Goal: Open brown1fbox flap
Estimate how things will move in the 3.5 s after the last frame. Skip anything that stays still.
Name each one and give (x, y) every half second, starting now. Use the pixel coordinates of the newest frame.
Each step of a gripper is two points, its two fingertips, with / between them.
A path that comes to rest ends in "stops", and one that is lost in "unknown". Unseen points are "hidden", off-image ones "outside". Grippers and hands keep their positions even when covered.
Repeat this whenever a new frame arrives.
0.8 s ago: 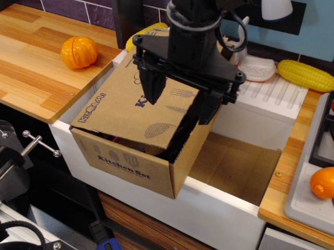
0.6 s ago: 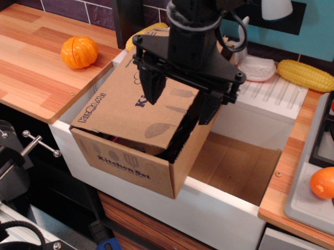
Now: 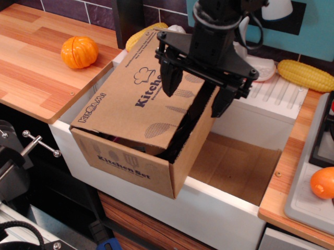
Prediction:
brown cardboard box with flap: (149, 112) (148, 112) (147, 110) (146, 108) (145, 107) (138, 97) (126, 89) (116, 84)
black robot gripper: (169, 96)/(215, 117) (157, 94)/(198, 120) (143, 78)/(179, 109) (128, 63)/(161, 98) (114, 47)/(142, 87) (86, 10)/(102, 49) (45, 4)/(56, 41) (11, 6)/(22, 41)

